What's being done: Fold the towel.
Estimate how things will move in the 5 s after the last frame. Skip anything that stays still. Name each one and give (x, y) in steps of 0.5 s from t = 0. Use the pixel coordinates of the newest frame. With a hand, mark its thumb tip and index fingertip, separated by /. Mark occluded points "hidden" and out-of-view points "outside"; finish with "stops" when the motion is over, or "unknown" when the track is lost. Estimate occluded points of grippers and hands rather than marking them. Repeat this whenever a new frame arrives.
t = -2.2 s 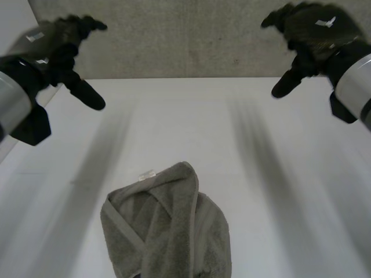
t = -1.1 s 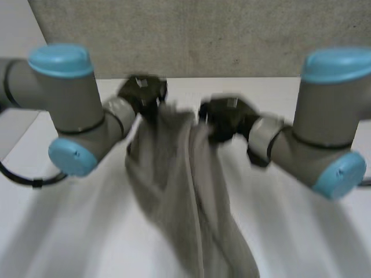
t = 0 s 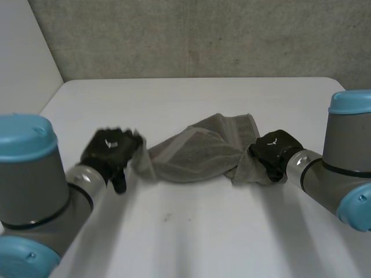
gray towel: (210, 153) (206, 156) (204, 158) (206, 155) (208, 153) (220, 147) (227, 145) (220, 154) (219, 148) (224, 155) (210, 168)
left hand: (121, 191)/(141, 142) (129, 182)/(144, 140) (129, 204)/(144, 162) (127, 191)/(141, 161) (125, 178)/(137, 160) (113, 148)/(121, 133) (105, 130)/(110, 116) (111, 147)/(114, 136) (112, 149)/(114, 138) (112, 152)/(114, 141) (101, 155)/(108, 142)
right hand: (271, 177)/(252, 153) (276, 176)/(256, 151) (278, 175)/(258, 150) (279, 171)/(259, 146) (279, 167)/(260, 143) (283, 124)/(268, 100) (285, 115)/(273, 87) (286, 199)/(268, 158) (280, 193)/(267, 168) (290, 207)/(278, 180) (303, 181)/(287, 165)

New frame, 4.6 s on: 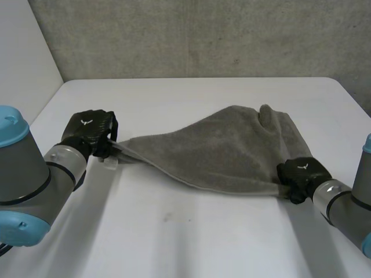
gray towel: (223, 153) (207, 171) (196, 126) (195, 76) (196, 130) (197, 132) (197, 130) (203, 142) (211, 164) (211, 161) (210, 156)
left hand: (112, 152)/(114, 141) (98, 155)/(106, 143) (90, 158)/(101, 144) outside (100, 156)/(105, 145) (93, 161)/(99, 148) (93, 161)/(100, 149) (86, 181)/(95, 167) (84, 190)/(95, 174) (104, 146)/(115, 126) (117, 141)/(127, 100)
right hand: (292, 199)/(281, 180) (305, 176)/(288, 161) (313, 162)/(293, 151) outside (288, 164)/(278, 150) (298, 170)/(293, 155) (302, 166)/(297, 150) (327, 170)/(317, 158) (344, 178)/(327, 163) (314, 141)/(301, 123) (309, 134)/(296, 107)

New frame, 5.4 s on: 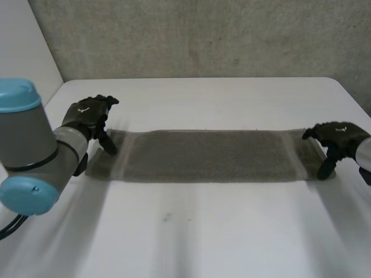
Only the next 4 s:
gray towel: (210, 156) (218, 157) (239, 160) (234, 164) (212, 163) (214, 162) (204, 164) (196, 167) (196, 167)
left hand: (114, 152)/(118, 102) (113, 154)/(114, 103) (112, 154)/(113, 102) (113, 154)/(113, 101) (118, 159)/(119, 106) (147, 165)/(156, 112) (136, 158)/(144, 101) (147, 150)/(152, 94) (172, 149)/(177, 97)
right hand: (321, 177)/(304, 138) (335, 176)/(324, 153) (365, 169)/(356, 151) (286, 132)/(269, 106) (188, 171)/(161, 139) (268, 169)/(254, 138) (217, 183)/(197, 159) (202, 172)/(179, 134) (230, 151)/(212, 102)

